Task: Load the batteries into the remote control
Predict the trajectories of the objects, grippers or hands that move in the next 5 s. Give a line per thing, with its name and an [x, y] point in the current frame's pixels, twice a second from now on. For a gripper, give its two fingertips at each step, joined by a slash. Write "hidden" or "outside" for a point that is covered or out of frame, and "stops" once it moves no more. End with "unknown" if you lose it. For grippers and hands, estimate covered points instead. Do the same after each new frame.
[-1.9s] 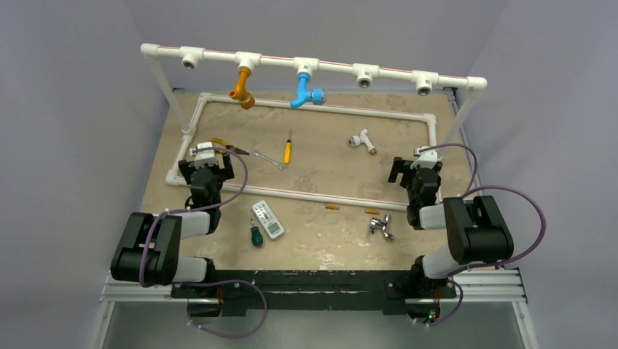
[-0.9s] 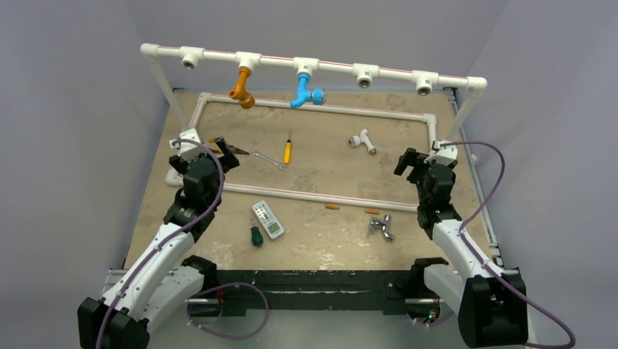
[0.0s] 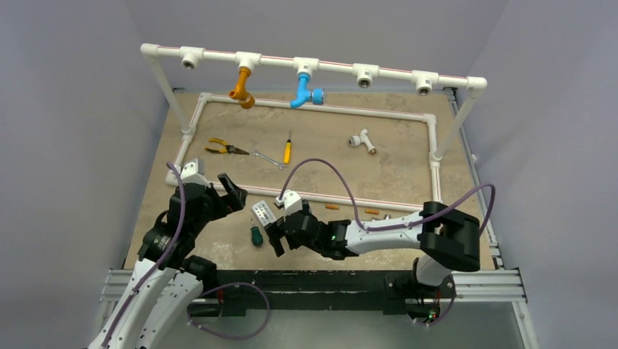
white remote control: [267, 219] [267, 219] [267, 220] [266, 220] [273, 213] [277, 206] [276, 199] [272, 199] [271, 200] [273, 203] [284, 208]
robot's left gripper: [221, 200]/[245, 192] [221, 205]/[245, 197] [222, 206]/[246, 198] [223, 206]/[247, 199] [227, 206]/[250, 198] [252, 202]/[267, 195] [261, 209]/[271, 202] [270, 209]/[275, 204] [278, 210]/[280, 208] [274, 210]/[277, 209] [288, 221]/[291, 226]
robot's right gripper: [271, 240]/[293, 224] [267, 240]/[284, 229] [268, 236]/[281, 227] [268, 233]/[279, 226] [279, 232]/[290, 224] [278, 226]/[289, 219] [279, 220]/[289, 214] [274, 221]/[284, 215] [275, 220]/[285, 214] [282, 216]/[296, 207] [306, 201]/[326, 194]

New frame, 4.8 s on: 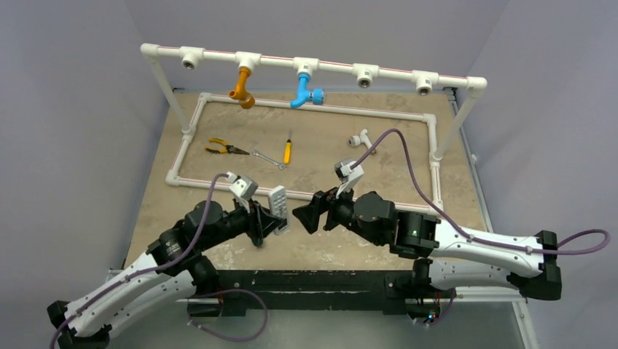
white remote control: [279, 210] [296, 205] [317, 214] [323, 219] [327, 223] [320, 225] [313, 228] stops
white battery cover: hidden hidden [323, 213] [331, 220] [336, 226] [325, 231] [315, 235] [314, 237] [314, 238] hidden hidden
robot's left gripper: [280, 216]/[284, 219] [294, 211]/[298, 215] [311, 213]/[315, 217] [321, 213]/[324, 217] [322, 216]/[325, 220] [308, 207]/[321, 217] [282, 200]/[292, 204] [259, 192]/[268, 194] [272, 193]/[278, 195] [276, 205]/[287, 209] [272, 203]/[284, 206]
robot's right gripper: [295, 209]/[313, 199] [333, 199]/[350, 199] [336, 204]/[350, 210] [333, 205]/[342, 210] [334, 206]/[334, 206] [337, 206]/[337, 206] [334, 212]/[343, 215] [311, 236]/[327, 233] [305, 240]/[324, 234] [305, 245]/[319, 238] [307, 244]/[319, 239]

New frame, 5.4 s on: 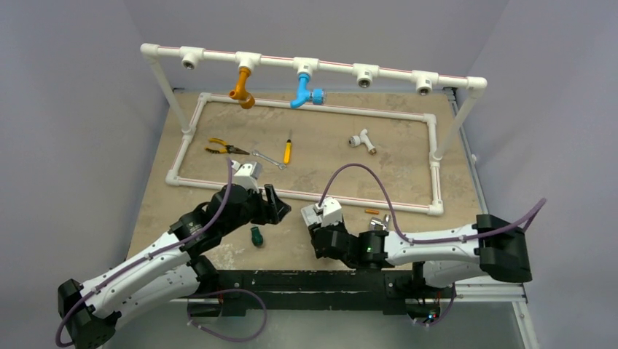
white remote control: [315, 225] [314, 216] [311, 217] [306, 217] [304, 220] [302, 221] [301, 219] [300, 221] [306, 229] [310, 234] [311, 235]
white battery cover: hidden [317, 225] [314, 226] [310, 226] [308, 229] [306, 231] [306, 230] [305, 231] [310, 240] [313, 246] [314, 247]
robot's left gripper: [275, 206]/[290, 207] [292, 209]/[305, 208] [300, 208]/[310, 207] [303, 208]/[309, 207] [304, 207]/[307, 207] [301, 210]/[303, 211] [301, 208]/[302, 211] [301, 210]/[303, 212] [309, 221]/[310, 221] stops
robot's right gripper: [313, 240]/[325, 235] [312, 234]/[323, 228] [309, 235]/[319, 229] [306, 237]/[315, 229] [305, 238]/[315, 229] [310, 236]/[324, 221] [321, 234]/[329, 223] [320, 234]/[328, 225] [326, 238]/[331, 224] [320, 253]/[320, 242] [318, 259]/[317, 248]

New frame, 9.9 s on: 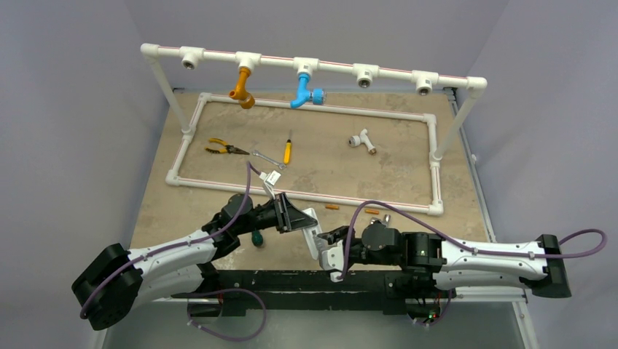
robot's right gripper: [318, 250]/[317, 237] [321, 246]/[320, 233] [321, 251]/[320, 235] [317, 255]/[316, 240] [318, 251]/[316, 237] [319, 248]/[318, 233] [320, 248]/[320, 233] [322, 255]/[320, 238] [323, 261]/[321, 242] [318, 248]/[324, 227] [324, 229]/[340, 219]

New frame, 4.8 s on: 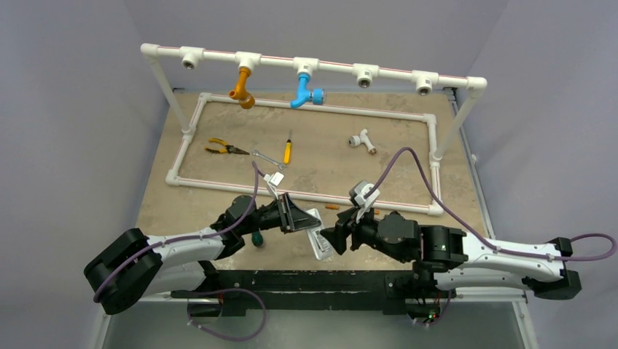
white remote control: [318, 234] [317, 234] [317, 234] [317, 235] [315, 236] [313, 238] [310, 240] [299, 243] stops
white battery cover: [323, 246] [322, 246] hidden hidden hidden hidden [330, 218] hidden [324, 239] stops
robot's left gripper: [319, 223]/[320, 222] [318, 223]/[320, 223] [318, 223]/[320, 223] [318, 223]/[320, 223] [318, 224]/[319, 224] [318, 224]/[319, 223] [312, 227]/[313, 227] [298, 231]/[300, 230] stops
robot's right gripper: [321, 230]/[335, 217] [315, 251]/[333, 238] [311, 243]/[329, 234] [312, 246]/[324, 239] [315, 246]/[322, 242] [316, 246]/[321, 243] [327, 227]/[331, 225] [331, 242]/[335, 240] [318, 241]/[334, 233] [321, 220]/[339, 218] [322, 214]/[340, 214]

